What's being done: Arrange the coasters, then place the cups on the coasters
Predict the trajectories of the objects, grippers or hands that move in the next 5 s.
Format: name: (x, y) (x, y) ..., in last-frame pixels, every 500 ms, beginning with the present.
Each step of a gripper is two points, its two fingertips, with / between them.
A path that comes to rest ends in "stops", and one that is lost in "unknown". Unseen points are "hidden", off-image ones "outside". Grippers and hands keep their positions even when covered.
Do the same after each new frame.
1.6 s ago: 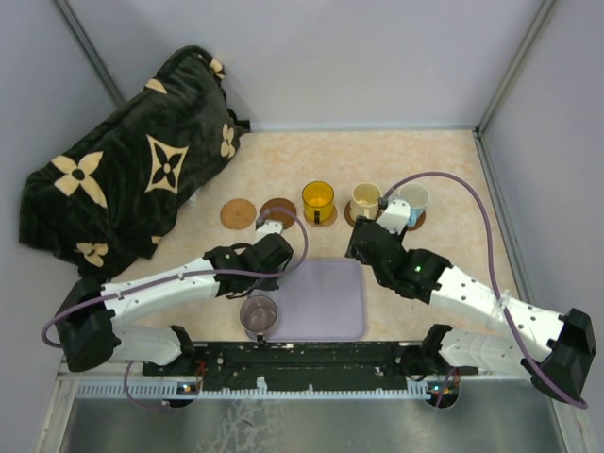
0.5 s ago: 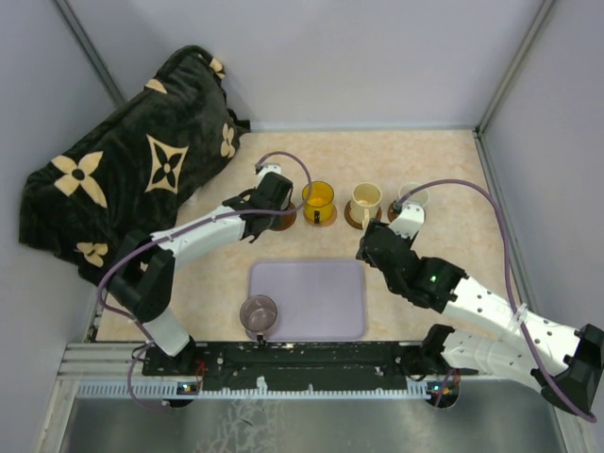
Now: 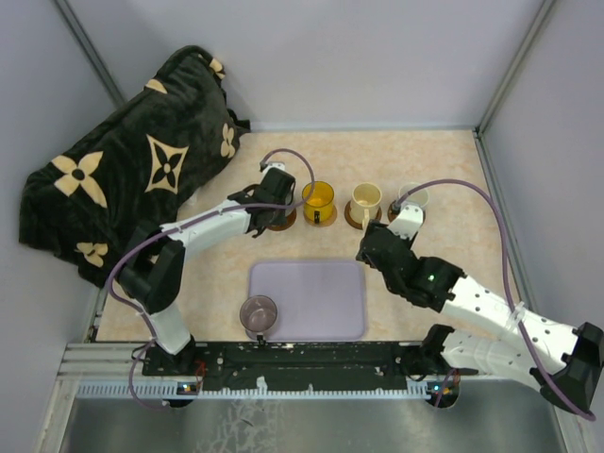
robot's left gripper: (272, 215)/(278, 216) (272, 218)/(277, 218) (271, 220)/(276, 220) (271, 221)/(276, 221) (270, 223)/(276, 222) (267, 224)/(277, 223) (263, 225)/(280, 224) (249, 214)/(281, 210) (232, 234)/(264, 232) (224, 260)/(256, 257) (235, 287)/(267, 287)
robot's right gripper: (363, 240)/(384, 244) (362, 241)/(383, 245) (361, 242)/(382, 246) (361, 242)/(382, 246) (359, 242)/(380, 246) (358, 242)/(379, 246) (358, 242)/(379, 246) (357, 243)/(378, 247) (358, 241)/(382, 246) (355, 243)/(382, 247) (351, 244)/(377, 247)

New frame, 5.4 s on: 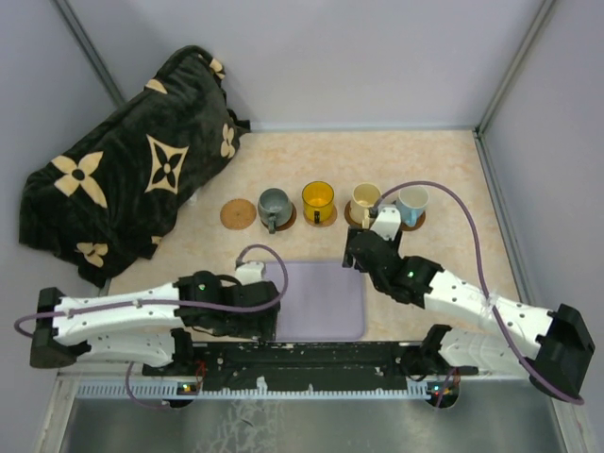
translucent purple mug: hidden hidden hidden (260, 311) (263, 309) (261, 282) (246, 240) (232, 214) (230, 198) stops
robot's left gripper: (238, 331)/(274, 335) (239, 341)/(265, 342) (243, 338)/(268, 339) (254, 340)/(261, 341) (256, 339)/(261, 340) (257, 313)/(262, 314) (240, 269)/(245, 269) (228, 241)/(233, 241) (228, 221)/(233, 220) stops
robot's right gripper: (349, 248)/(375, 249) (352, 248)/(378, 250) (352, 249)/(378, 251) (350, 251)/(376, 253) (350, 252)/(376, 254) (351, 258)/(377, 260) (345, 261)/(369, 262) (348, 257)/(371, 258) (359, 251)/(384, 254) stops

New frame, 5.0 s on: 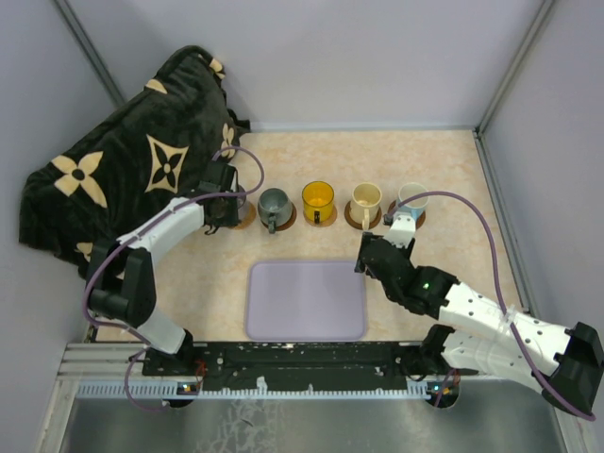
robot's left gripper: (229, 223)/(233, 223) (230, 224)/(235, 223) (231, 225)/(235, 225) (232, 225)/(236, 224) (228, 224)/(240, 222) (225, 223)/(237, 222) (222, 224)/(235, 223) (212, 222)/(241, 218) (205, 209)/(237, 204) (198, 204)/(231, 199) (199, 209)/(232, 205)
robot's right gripper: (361, 252)/(386, 254) (361, 252)/(386, 254) (361, 252)/(386, 254) (360, 252)/(385, 255) (360, 252)/(384, 255) (360, 252)/(384, 255) (359, 253)/(384, 256) (359, 254)/(384, 256) (360, 251)/(386, 254) (387, 239)/(416, 246) (404, 237)/(435, 246)

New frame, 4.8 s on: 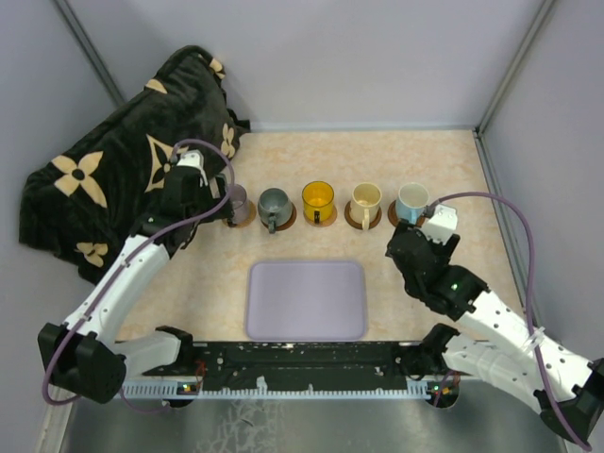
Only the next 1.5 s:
robot's left gripper: (197, 208)/(229, 203) (198, 214)/(231, 209) (175, 221)/(210, 213) (154, 227)/(189, 214)
robot's right gripper: (400, 236)/(431, 245) (418, 236)/(449, 248) (462, 235)/(489, 258) (460, 234)/(487, 257)

